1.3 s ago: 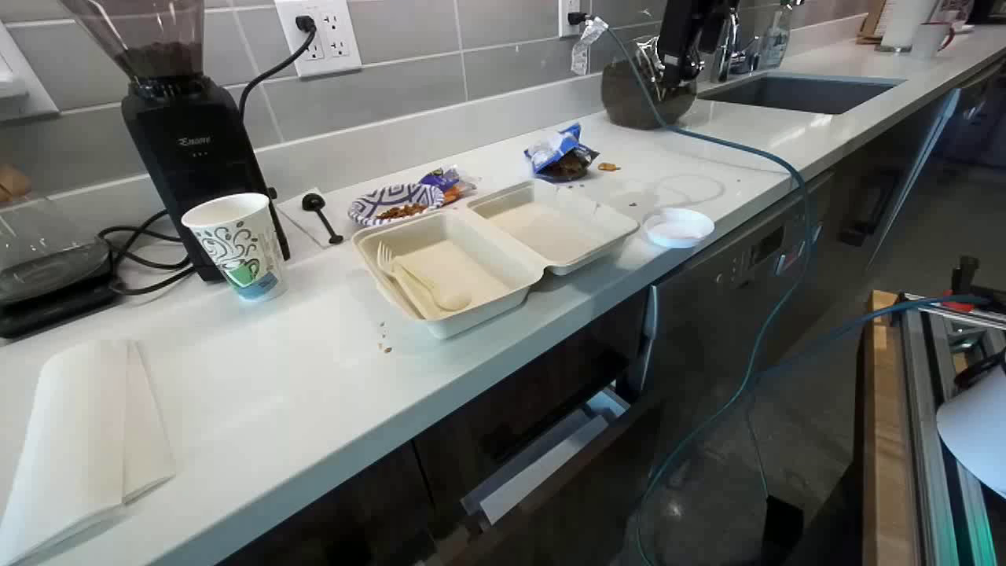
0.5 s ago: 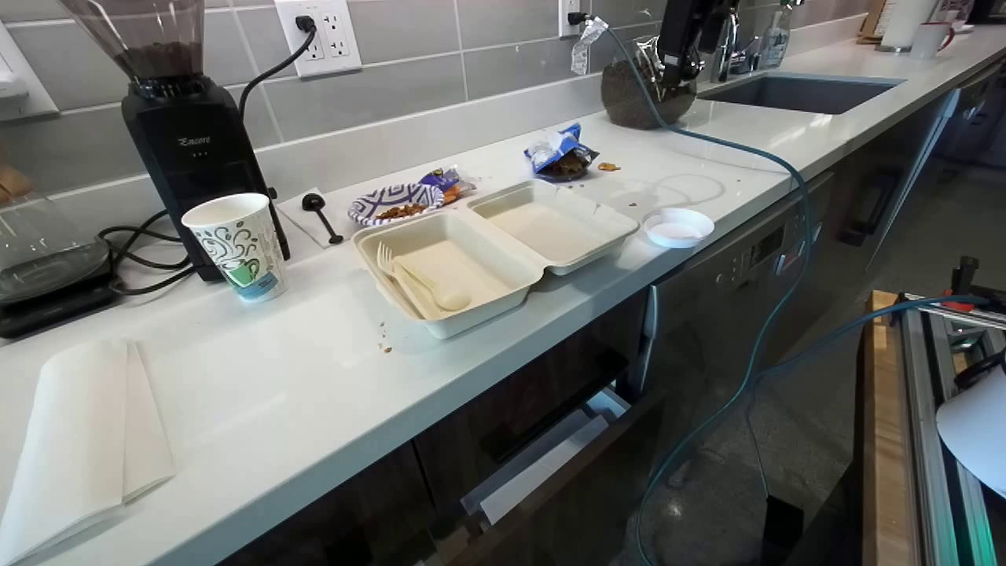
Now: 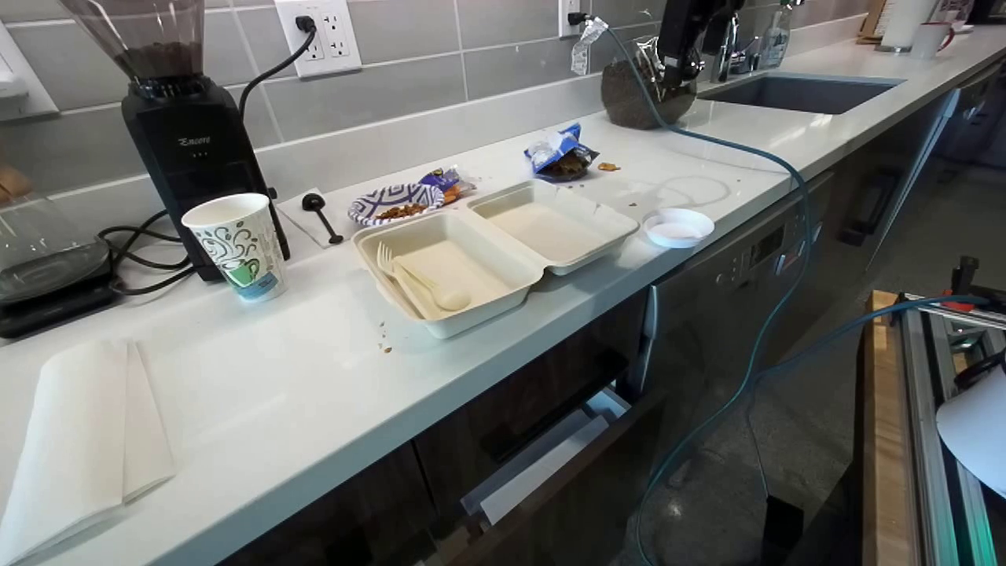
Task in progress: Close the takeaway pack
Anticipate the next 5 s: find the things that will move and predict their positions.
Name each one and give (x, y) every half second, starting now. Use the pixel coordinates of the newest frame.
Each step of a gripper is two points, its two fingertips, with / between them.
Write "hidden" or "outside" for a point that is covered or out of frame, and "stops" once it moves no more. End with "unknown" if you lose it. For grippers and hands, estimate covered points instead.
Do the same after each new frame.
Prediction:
gripper: (708, 54)/(673, 83) (714, 108)/(663, 132) (688, 139)/(627, 150) (678, 156)/(614, 160) (680, 167)/(617, 168) (657, 187)/(598, 179) (635, 201)/(579, 190) (630, 208)/(577, 196) (621, 210)/(570, 194) (626, 218)/(575, 204) (614, 220)/(564, 205)

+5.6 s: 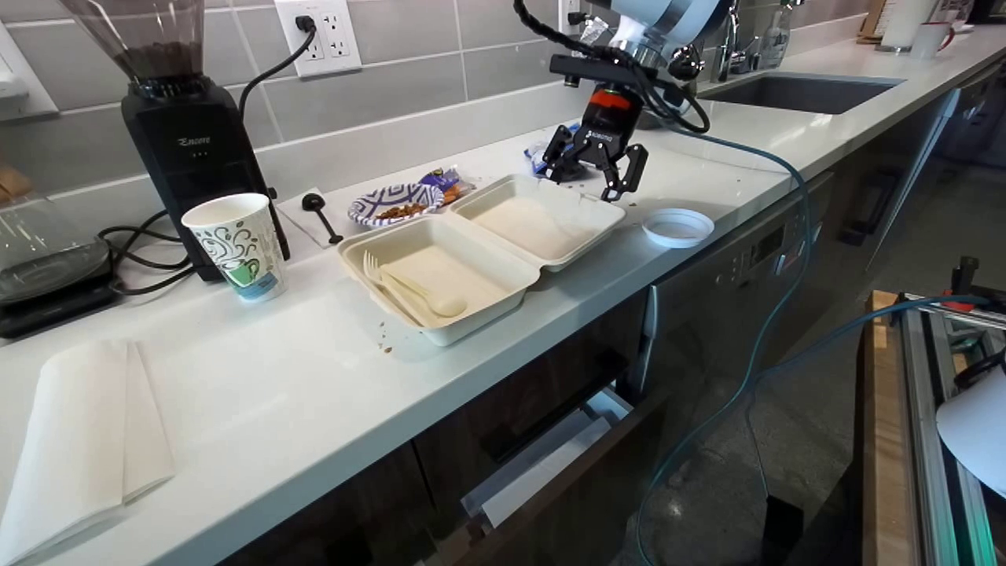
beige clamshell takeaway pack: (479, 255) (476, 254) (472, 253) (468, 251) (460, 248) (454, 245) (449, 245) (443, 245) (440, 244) (438, 244) (432, 246)
plastic fork: (391, 286) (388, 289) (384, 291) (380, 294) (375, 296) (371, 299) (368, 302) (363, 307) stops
plastic spoon: (428, 297) (425, 299) (423, 301) (421, 304) (416, 305) (413, 308) (411, 311) (407, 315) (405, 316) stops
gripper: (598, 216)/(551, 199) (592, 210)/(545, 192) (587, 198)/(539, 179) (577, 188)/(527, 168) (564, 179)/(514, 157) (554, 171)/(502, 148) (549, 166)/(496, 143) (539, 164)/(484, 140) (536, 160)/(478, 134) (534, 156)/(472, 128) (524, 154)/(460, 126)

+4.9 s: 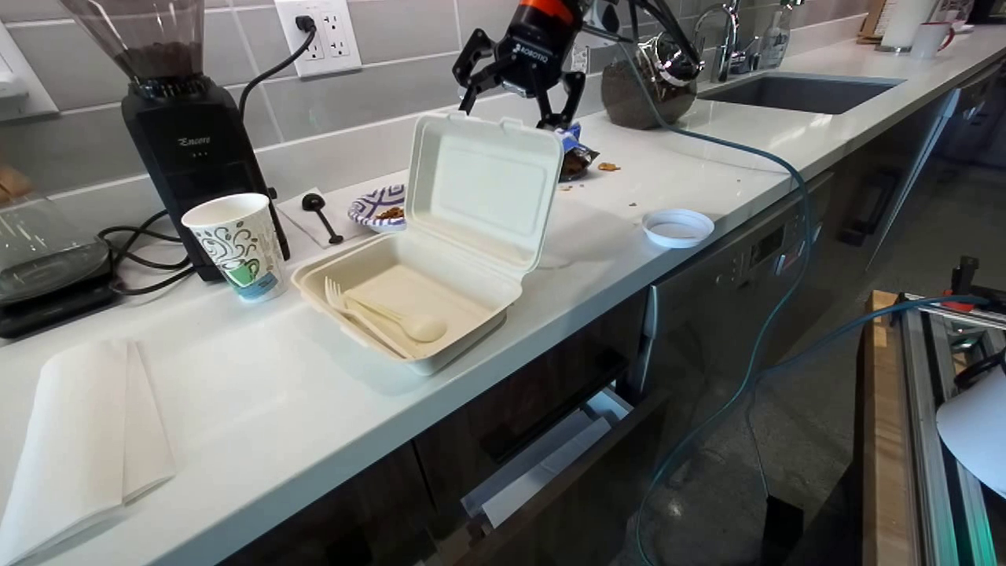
beige clamshell takeaway pack: (434, 245) (426, 246) (419, 248) (413, 252) (409, 255) (407, 258) (407, 262) (405, 264) (402, 269) (402, 287) (400, 308)
plastic fork: (360, 311) (353, 317) (349, 321) (344, 326) (340, 333) (338, 340) (338, 345) (338, 350) (335, 360) (331, 367) (330, 368)
plastic spoon: (401, 319) (397, 322) (393, 326) (390, 331) (389, 337) (389, 344) (388, 349) (387, 353) (383, 360) stops
gripper: (528, 155)/(464, 127) (512, 155)/(446, 126) (497, 153)/(430, 123) (489, 159)/(416, 130) (477, 161)/(404, 133) (480, 163)/(404, 135) (479, 164)/(403, 137) (478, 165)/(401, 138) (480, 167)/(402, 140) (483, 159)/(415, 134) (517, 153)/(459, 134)

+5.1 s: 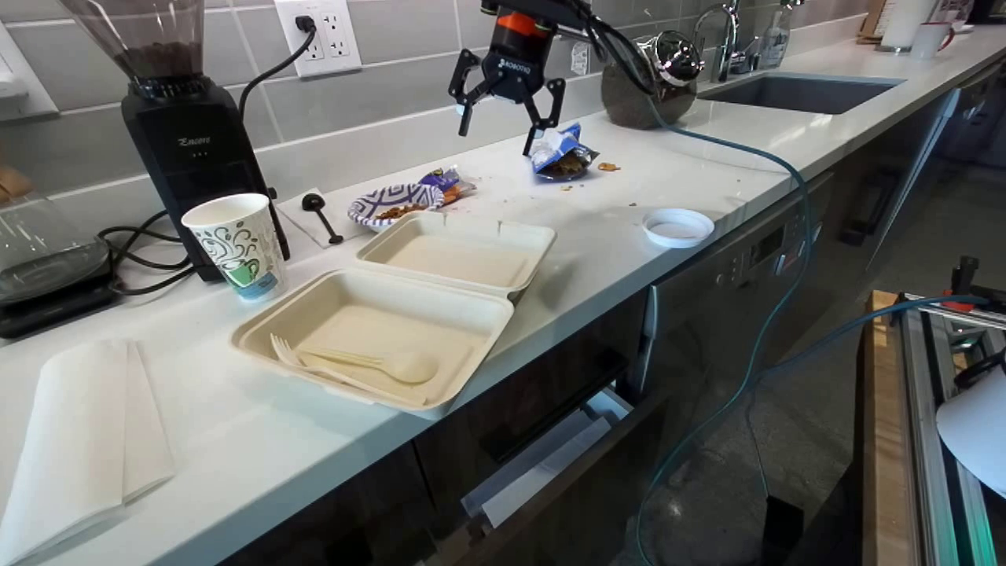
beige clamshell takeaway pack: (399, 311) (399, 311) (399, 311) (399, 311) (399, 311) (403, 303) (410, 287) (417, 270) (442, 246) (466, 229) (472, 230)
plastic fork: (330, 368) (330, 368) (330, 368) (330, 368) (330, 368) (334, 355) (342, 328) (349, 301) (374, 266) (401, 248) (407, 259)
plastic spoon: (382, 365) (382, 365) (382, 365) (382, 365) (382, 365) (383, 353) (385, 328) (387, 302) (406, 268) (435, 250) (453, 250)
gripper: (524, 155)/(466, 138) (575, 177)/(516, 173) (579, 180)/(530, 186) (574, 178)/(527, 186) (544, 194)/(503, 206) (524, 212)/(490, 228) (506, 222)/(490, 231) (502, 218)/(502, 218) (524, 203)/(524, 204) (547, 183)/(547, 183) (562, 159)/(546, 166)

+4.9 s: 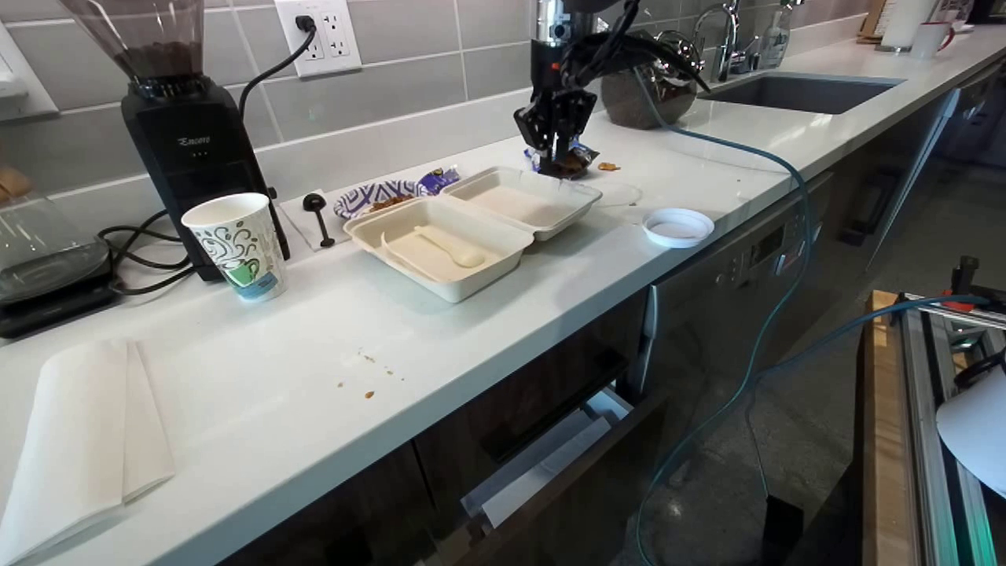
beige clamshell takeaway pack: (472, 230) (472, 230) (472, 230) (472, 231) (473, 233) (473, 231) (473, 232) (473, 231) (465, 233) (454, 235) (438, 229)
plastic fork: (407, 259) (407, 259) (407, 259) (409, 259) (410, 258) (410, 258) (410, 258) (410, 258) (402, 264) (390, 272) (375, 280)
plastic spoon: (453, 250) (453, 250) (453, 250) (454, 249) (456, 248) (456, 248) (456, 248) (456, 248) (447, 254) (436, 260) (422, 266)
gripper: (560, 163)/(547, 169) (590, 139)/(545, 148) (601, 153)/(549, 156) (586, 184)/(537, 179) (583, 193)/(542, 182) (581, 183)/(542, 170) (582, 198)/(542, 186) (583, 200)/(544, 188) (573, 204)/(532, 190) (559, 190)/(517, 173) (533, 156)/(488, 135)

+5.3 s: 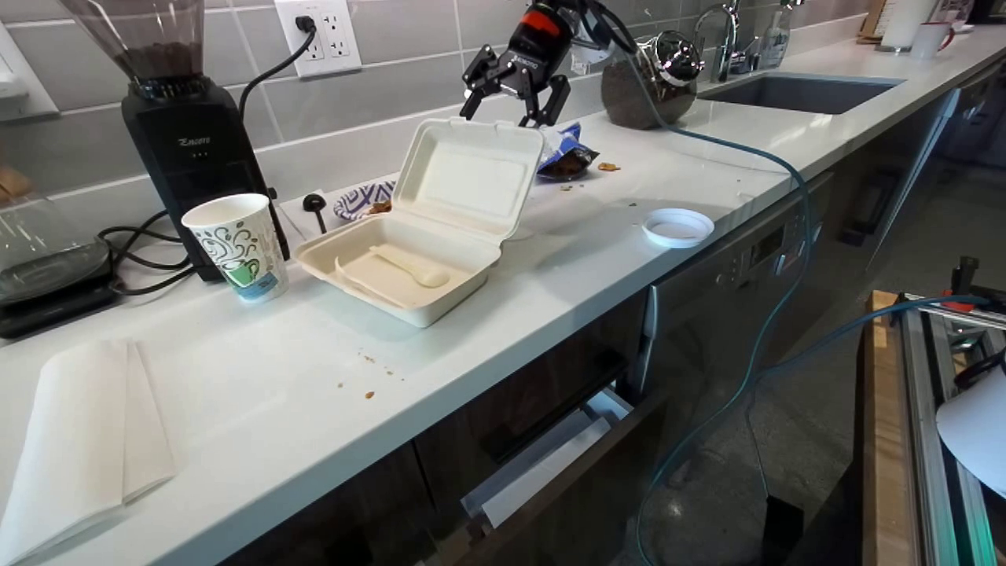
beige clamshell takeaway pack: (428, 226) (408, 232) (401, 233) (398, 233) (393, 241) (391, 246) (385, 245) (375, 248) (378, 246) (386, 243) (391, 241)
plastic fork: (366, 285) (349, 296) (345, 301) (344, 304) (337, 317) (334, 323) (332, 324) (325, 325) (323, 299) (322, 267) (329, 252)
plastic spoon: (413, 269) (400, 278) (396, 282) (395, 284) (390, 293) (386, 298) (385, 299) (380, 303) (381, 293) (384, 281) (390, 274)
patterned paper cup: (237, 245) (231, 250) (229, 253) (228, 254) (223, 257) stops
gripper: (515, 146)/(468, 123) (485, 138)/(433, 113) (470, 133)/(415, 105) (462, 130)/(403, 100) (460, 135)/(394, 107) (464, 140)/(395, 114) (449, 134)/(375, 105) (424, 134)/(342, 102) (415, 145)/(328, 114) (409, 161)/(318, 133) (407, 182)/(311, 160)

